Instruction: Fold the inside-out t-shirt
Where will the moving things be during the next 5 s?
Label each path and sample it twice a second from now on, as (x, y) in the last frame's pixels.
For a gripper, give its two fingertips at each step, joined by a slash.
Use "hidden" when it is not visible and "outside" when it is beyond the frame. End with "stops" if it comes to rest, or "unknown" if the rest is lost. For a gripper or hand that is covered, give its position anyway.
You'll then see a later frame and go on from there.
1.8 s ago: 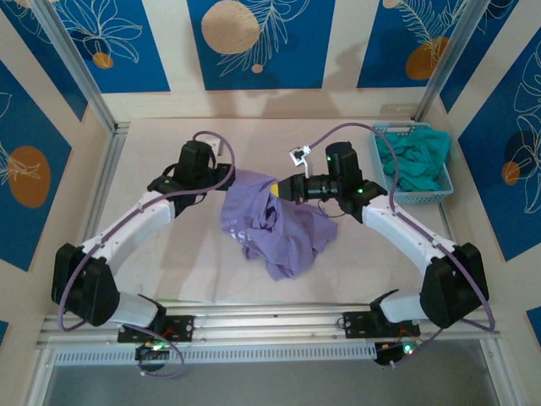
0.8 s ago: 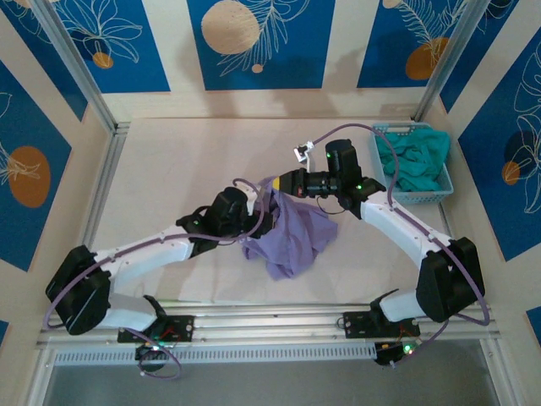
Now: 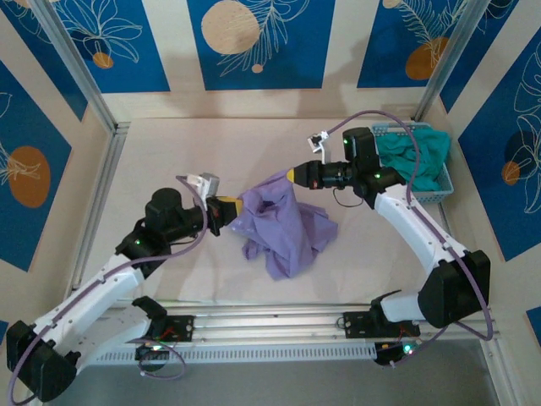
robot's left gripper: (240, 202)/(240, 202) (213, 218)/(227, 220) (245, 212)/(259, 219) (258, 197)/(258, 197) (261, 200)/(261, 200) (249, 196)/(249, 196) (250, 195)/(250, 195) (236, 191)/(236, 191) (217, 203)/(230, 207) (240, 214)/(249, 219) (254, 210)/(254, 210)
robot's right gripper: (288, 175)/(288, 175) (272, 183)/(272, 183) (270, 186)/(270, 186) (291, 181)/(301, 179) (269, 220)/(279, 215) (287, 213)/(290, 212) (273, 222)/(283, 213) (264, 205)/(264, 205) (259, 204)/(260, 204) (263, 202)/(263, 202) (278, 206)/(278, 206)

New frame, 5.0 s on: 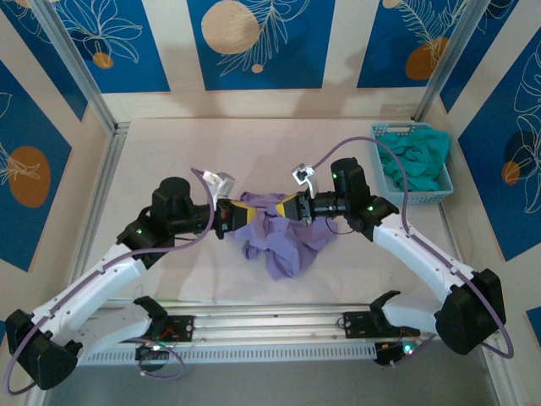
robot's left gripper: (254, 210)/(254, 210) (257, 212)/(257, 212) (258, 211)/(258, 211) (252, 205)/(252, 205) (221, 205)/(233, 207) (232, 213)/(249, 222) (260, 217)/(260, 217) (262, 216)/(262, 216) (263, 215)/(263, 215) (263, 216)/(263, 216) (260, 212)/(260, 212)
robot's right gripper: (278, 206)/(278, 206) (289, 209)/(295, 204) (276, 225)/(283, 217) (272, 216)/(272, 216) (268, 212)/(268, 212) (269, 213)/(269, 213) (287, 208)/(287, 208) (288, 219)/(295, 211) (272, 230)/(274, 225) (264, 223)/(268, 217) (269, 219)/(270, 218)

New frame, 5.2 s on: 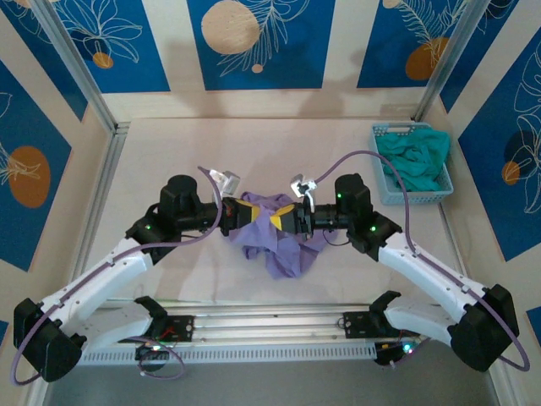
robot's left gripper: (258, 209)/(258, 209) (231, 207)/(245, 213) (244, 210)/(255, 218) (255, 209)/(255, 209) (250, 210)/(250, 210) (238, 205)/(238, 205) (218, 213)/(230, 216) (249, 230)/(255, 235) (256, 216)/(264, 222) (263, 218)/(269, 222) (258, 219)/(264, 224)
robot's right gripper: (271, 218)/(272, 218) (263, 213)/(263, 212) (257, 206)/(257, 206) (262, 202)/(264, 201) (274, 227)/(284, 219) (271, 218)/(271, 217) (268, 219)/(268, 219) (267, 213)/(268, 213) (269, 213)/(269, 213) (273, 209)/(273, 209) (274, 209)/(274, 209)

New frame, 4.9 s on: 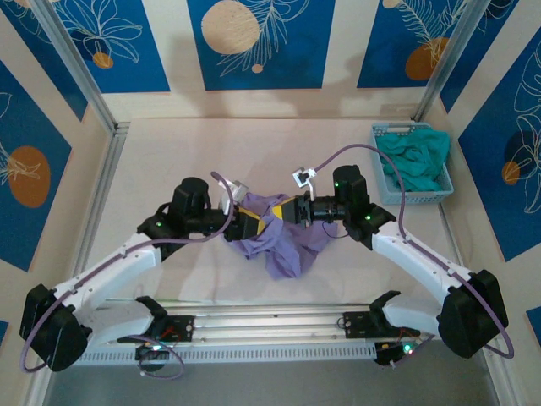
robot's left gripper: (258, 219)/(264, 223) (263, 216)/(269, 221) (264, 216)/(268, 219) (266, 215)/(266, 215) (259, 210)/(259, 210) (260, 207)/(260, 207) (259, 206)/(259, 206) (253, 207)/(259, 211) (249, 209)/(262, 219) (253, 203)/(260, 207) (262, 191)/(266, 194)
robot's right gripper: (274, 209)/(274, 209) (274, 209)/(274, 209) (274, 209)/(274, 209) (275, 205)/(276, 205) (279, 202)/(288, 198) (255, 225)/(264, 217) (266, 209)/(267, 209) (274, 211)/(275, 211) stops

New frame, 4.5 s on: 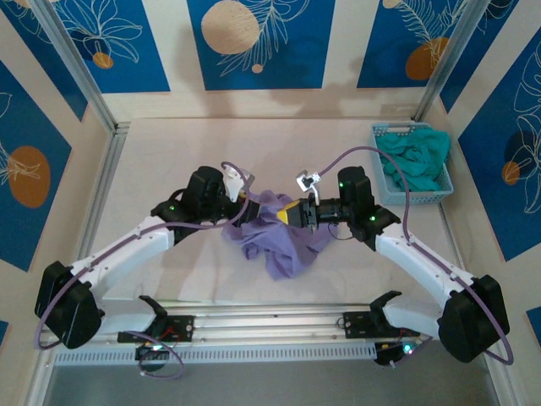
robot's left gripper: (253, 202)/(260, 207) (262, 191)/(266, 194) (248, 198)/(258, 205) (266, 207)/(273, 214) (266, 201)/(274, 209) (271, 206)/(271, 206) (275, 206)/(275, 206) (275, 205)/(275, 205) (273, 205)/(274, 205) (237, 199)/(249, 202) (247, 213)/(261, 214)
robot's right gripper: (278, 214)/(279, 213) (277, 214)/(277, 214) (276, 213)/(276, 213) (276, 212)/(276, 212) (276, 212)/(276, 212) (278, 211)/(279, 211) (285, 206)/(292, 202) (277, 222)/(285, 212) (279, 211)/(279, 211) (298, 210)/(298, 209) (297, 218)/(297, 217)

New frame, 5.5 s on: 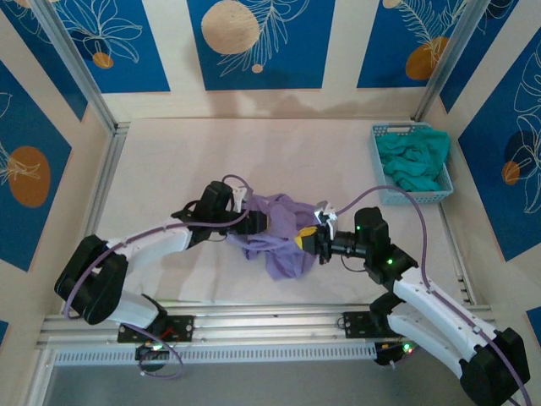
purple t-shirt: (279, 232) (279, 232) (279, 232) (279, 232) (278, 231) (277, 232) (276, 234) (277, 237) (275, 222) (272, 196) (270, 175)
robot's left gripper: (256, 224)/(268, 223) (260, 222)/(268, 222) (257, 222)/(268, 224) (260, 226)/(269, 228) (263, 218)/(263, 218) (240, 211)/(240, 211) (218, 240)/(232, 240) (227, 214)/(243, 212) (243, 211)/(243, 211) (234, 146)/(235, 146) (228, 190)/(230, 190)
robot's right gripper: (295, 236)/(295, 236) (296, 236)/(296, 236) (297, 236)/(297, 236) (297, 237)/(297, 236) (299, 236)/(299, 235) (295, 242)/(295, 241) (281, 250)/(289, 242) (284, 197)/(300, 195) (295, 214)/(298, 214) (295, 143)/(296, 143) (300, 195)/(309, 190)

